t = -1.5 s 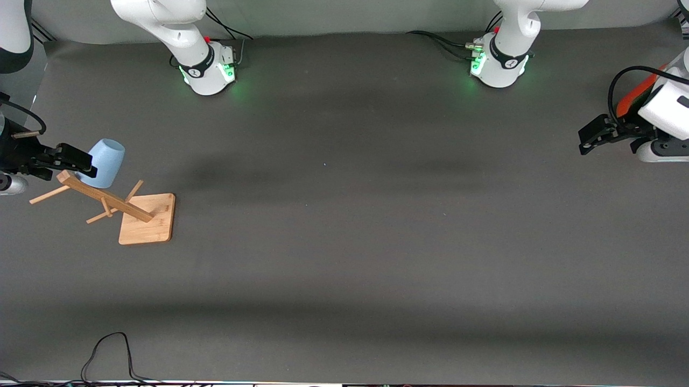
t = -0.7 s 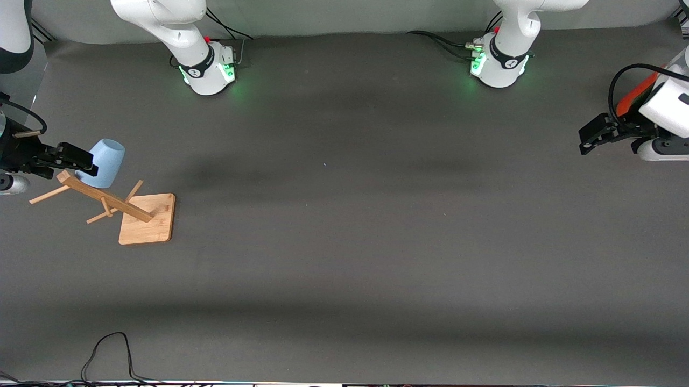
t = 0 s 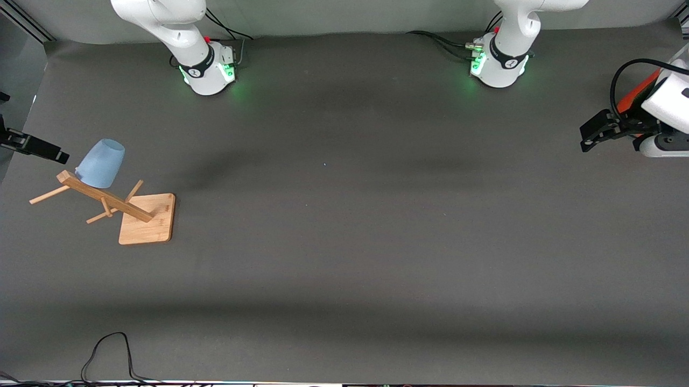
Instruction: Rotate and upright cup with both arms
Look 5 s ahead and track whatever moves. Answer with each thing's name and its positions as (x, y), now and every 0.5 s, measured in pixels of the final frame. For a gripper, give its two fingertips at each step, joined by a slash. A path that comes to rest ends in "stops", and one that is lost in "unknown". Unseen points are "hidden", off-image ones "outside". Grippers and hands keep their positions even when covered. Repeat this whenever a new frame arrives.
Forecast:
light blue cup: (102, 163) (102, 163) (102, 163) (103, 164) (104, 165) (107, 163) (110, 155) (137, 142) (193, 128) (251, 143) (309, 158)
robot's right gripper: (30, 150)/(67, 160) (44, 131)/(65, 159) (58, 139)/(73, 168) (80, 149)/(97, 172) (92, 158)/(109, 179) (98, 162)/(113, 181) (98, 159)/(112, 177) (122, 138)/(136, 158) (193, 115)/(204, 139) (292, 118)/(295, 143) (339, 142)/(338, 165)

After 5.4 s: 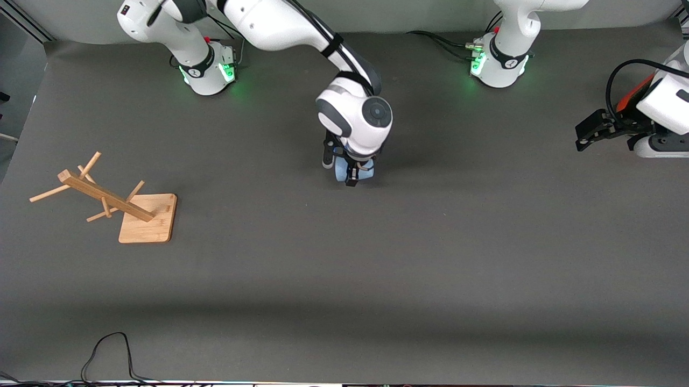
light blue cup: (354, 169) (359, 175) (360, 177) (360, 181) (359, 179) (358, 176) (358, 174) (358, 174) (358, 174) (355, 177) (342, 179)
robot's left gripper: (580, 147)/(628, 146) (574, 147)/(621, 146) (562, 146)/(606, 144) (551, 152)/(589, 142) (508, 149)/(545, 136) (420, 142)/(458, 129) (351, 145)/(384, 137) (332, 154)/(358, 147) (343, 172)/(365, 164) (351, 173)/(360, 170) (349, 172)/(351, 171)
robot's right gripper: (349, 159)/(347, 181) (354, 166)/(351, 187) (355, 166)/(352, 191) (346, 151)/(345, 178) (287, 133)/(294, 167) (191, 140)/(210, 174) (87, 147)/(116, 173) (55, 162)/(91, 173) (43, 182)/(86, 181) stops

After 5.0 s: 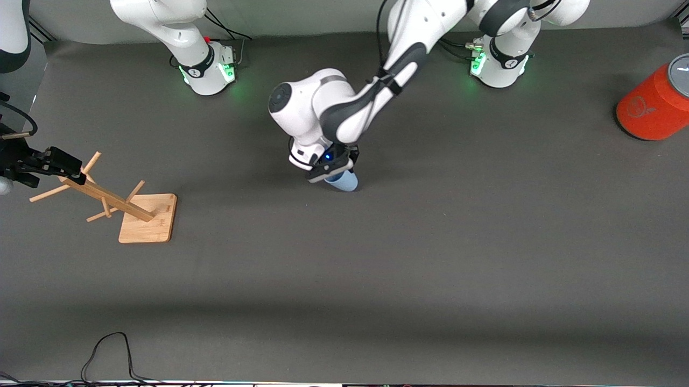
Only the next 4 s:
light blue cup: (341, 178) (351, 184) (357, 177) (362, 171) stops
robot's left gripper: (349, 171)/(350, 170) (361, 178)/(362, 177) (374, 168)/(375, 168) (368, 166)/(374, 163) (358, 164)/(384, 154) (410, 171)/(443, 161) (505, 152)/(545, 147) (561, 124)/(603, 120) (580, 117)/(625, 114)
robot's right gripper: (39, 184)/(82, 181) (41, 184)/(85, 181) (43, 184)/(86, 181) (53, 176)/(94, 174) (52, 174)/(92, 172) stops

